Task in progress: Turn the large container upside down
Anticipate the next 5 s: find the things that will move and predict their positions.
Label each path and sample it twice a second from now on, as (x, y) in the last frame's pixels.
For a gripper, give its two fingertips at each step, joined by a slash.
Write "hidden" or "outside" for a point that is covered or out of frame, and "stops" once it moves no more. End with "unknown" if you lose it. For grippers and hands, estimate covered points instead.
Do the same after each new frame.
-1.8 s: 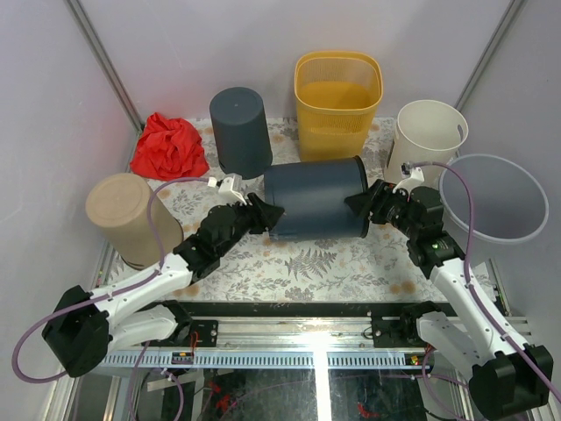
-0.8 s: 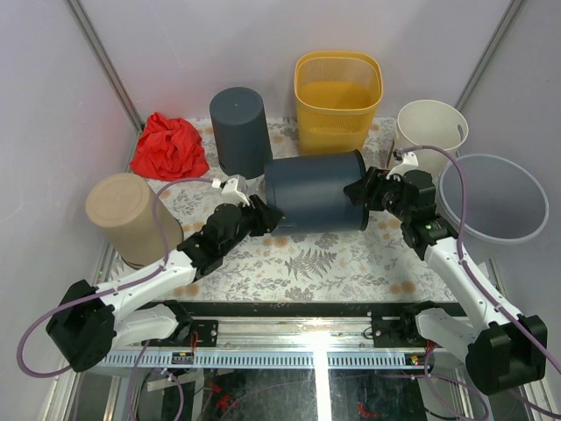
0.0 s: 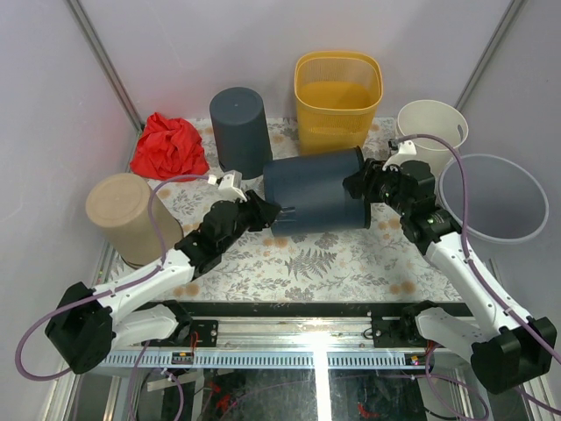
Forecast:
large dark blue bin: (317, 192) (319, 188) (312, 182) (300, 182) (293, 182) (281, 183) (278, 183) (279, 183) (267, 185) (211, 204) (210, 205)
robot's left gripper: (274, 208)/(281, 207) (277, 215)/(285, 213) (276, 227)/(284, 225) (273, 234)/(281, 233) (268, 239)/(276, 237) (272, 222)/(279, 221) (266, 217)/(275, 215) (235, 209)/(245, 206) (214, 208)/(225, 204) (204, 210)/(216, 206) (202, 210)/(215, 206)
robot's right gripper: (344, 179)/(361, 179) (337, 167)/(355, 165) (315, 164)/(332, 159) (290, 166)/(307, 160) (268, 171)/(286, 163) (256, 190)/(273, 181) (275, 184)/(297, 175) (319, 170)/(343, 168) (298, 166)/(313, 165) (239, 178)/(252, 174) (257, 173)/(277, 168)

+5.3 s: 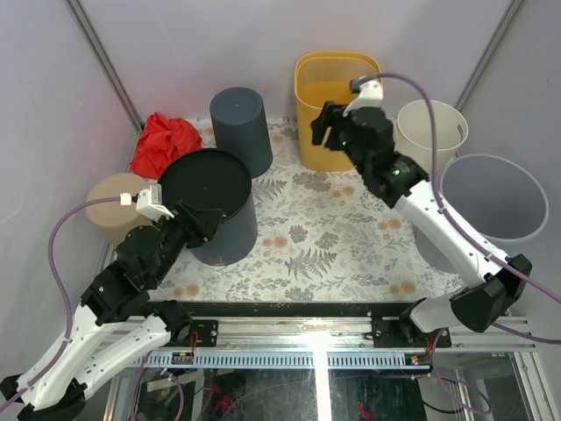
yellow slotted basket: (337, 109) (337, 109) (336, 109) (334, 108) (333, 121) (343, 145) (359, 169) (369, 177) (355, 175) (334, 171) (357, 189)
robot's left gripper: (210, 214)/(222, 211) (214, 217)/(226, 215) (210, 218)/(222, 215) (210, 217)/(223, 215) (209, 217)/(221, 215) (200, 216)/(212, 214) (218, 217)/(230, 216) (233, 218)/(245, 217) (231, 218)/(243, 218) (222, 219)/(234, 218) (215, 220)/(227, 218)
robot's right gripper: (312, 124)/(336, 124) (349, 90)/(373, 94) (365, 88)/(388, 91) (376, 92)/(383, 93) (378, 101)/(378, 101) (385, 132)/(386, 132) (418, 149)/(418, 149) (431, 162)/(432, 162) (385, 150)/(386, 150) (336, 154)/(336, 154) (326, 174)/(326, 173)

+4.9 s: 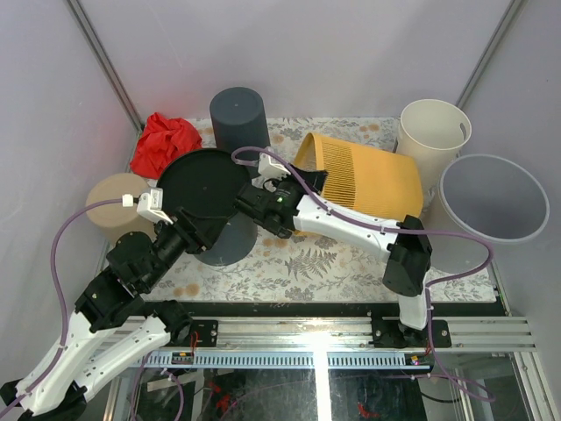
yellow slotted basket: (357, 187) (359, 196) (359, 196) (359, 196) (359, 196) (359, 196) (359, 196) (359, 196) (356, 197) (350, 197) (344, 197)
robot's left gripper: (215, 220)/(227, 218) (215, 220)/(227, 219) (220, 221)/(232, 219) (246, 219)/(258, 217) (284, 217)/(297, 216) (294, 212)/(307, 211) (297, 209)/(310, 207) (301, 206)/(314, 204) (299, 204)/(312, 202) (296, 199)/(303, 198) (291, 200)/(300, 198)
robot's right gripper: (326, 171)/(326, 171) (311, 187)/(319, 182) (306, 186)/(331, 179) (350, 192)/(379, 192) (375, 190)/(405, 194) (391, 180)/(419, 189) (397, 176)/(425, 187) (396, 173)/(424, 185) (390, 174)/(413, 183) (381, 175)/(403, 183) (381, 182)/(401, 189)

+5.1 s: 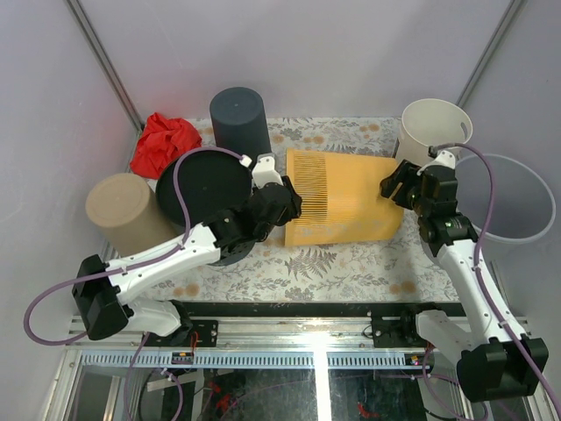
yellow slotted basket: (344, 197) (350, 197) (353, 192) (356, 186) (360, 179) (365, 176) (368, 177) (367, 175) (359, 171) (350, 167) (348, 147)
robot's left gripper: (291, 200)/(300, 198) (293, 205)/(302, 204) (294, 210)/(303, 208) (298, 211)/(307, 209) (302, 211)/(311, 209) (307, 219)/(316, 217) (311, 223)/(320, 222) (317, 219)/(325, 218) (318, 218)/(326, 217) (325, 205)/(334, 203) (340, 174)/(351, 171)
robot's right gripper: (382, 181)/(401, 189) (391, 166)/(411, 173) (391, 161)/(410, 167) (391, 151)/(409, 157) (392, 144)/(410, 149) (387, 137)/(404, 141) (382, 137)/(398, 140) (371, 143)/(387, 145) (368, 149)/(384, 151) (370, 181)/(385, 183) (374, 204)/(389, 207)

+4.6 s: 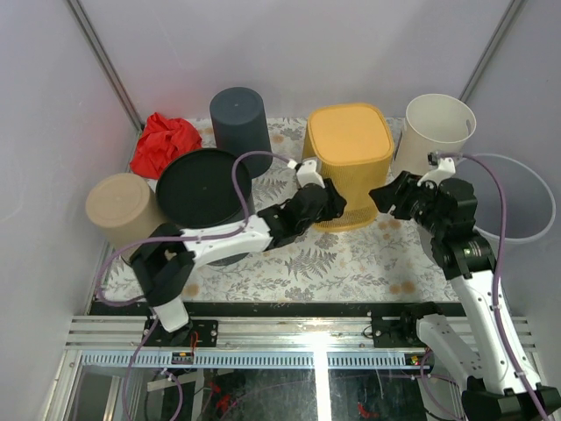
yellow slotted basket: (348, 166) (348, 140) (349, 119) stops
cream bin with label: (433, 139) (433, 139) (433, 139) (433, 139) (433, 139) (433, 139) (433, 139) (435, 148) (425, 157) (399, 163) (364, 181)
robot's left gripper: (331, 199)/(341, 198) (336, 165)/(346, 162) (313, 160)/(323, 156) (306, 163)/(318, 161) (276, 216)/(286, 216) (275, 226)/(286, 227) (271, 225)/(283, 226) (270, 226)/(282, 227) (270, 226)/(282, 226) stops
robot's right gripper: (371, 191)/(387, 193) (374, 206)/(389, 209) (376, 208)/(393, 211) (381, 203)/(400, 208) (392, 149)/(413, 157) (391, 125)/(413, 130) (395, 122)/(418, 125) (403, 125)/(414, 127) (406, 128)/(406, 128) (400, 125)/(400, 125) (367, 153)/(367, 153)

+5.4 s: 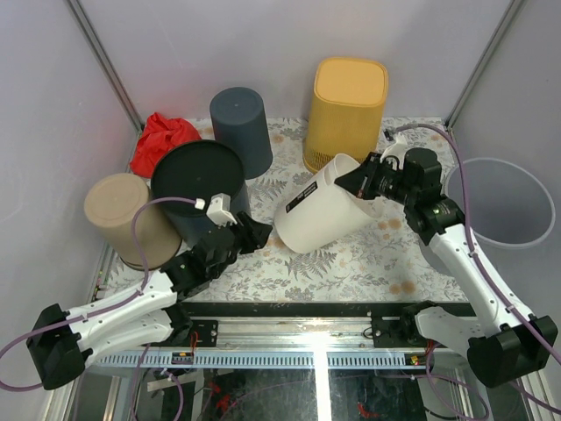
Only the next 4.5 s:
cream bin with label: (328, 203) (303, 214) (305, 218) (310, 215) (314, 212) (313, 212) (312, 211) (313, 210) (316, 208) (321, 202)
robot's left gripper: (259, 228)/(270, 225) (258, 227)/(269, 223) (256, 225)/(268, 220) (264, 219)/(276, 215) (270, 221)/(283, 218) (271, 220)/(285, 218) (269, 210)/(284, 208) (272, 202)/(287, 200) (275, 198)/(291, 196) (282, 193)/(298, 192)
robot's right gripper: (337, 180)/(337, 180) (337, 200)/(338, 200) (350, 205)/(353, 205) (350, 207)/(358, 208) (350, 208)/(359, 209) (349, 206)/(359, 208) (346, 204)/(357, 206) (346, 210)/(357, 214) (346, 214)/(357, 218) (349, 217)/(360, 222)

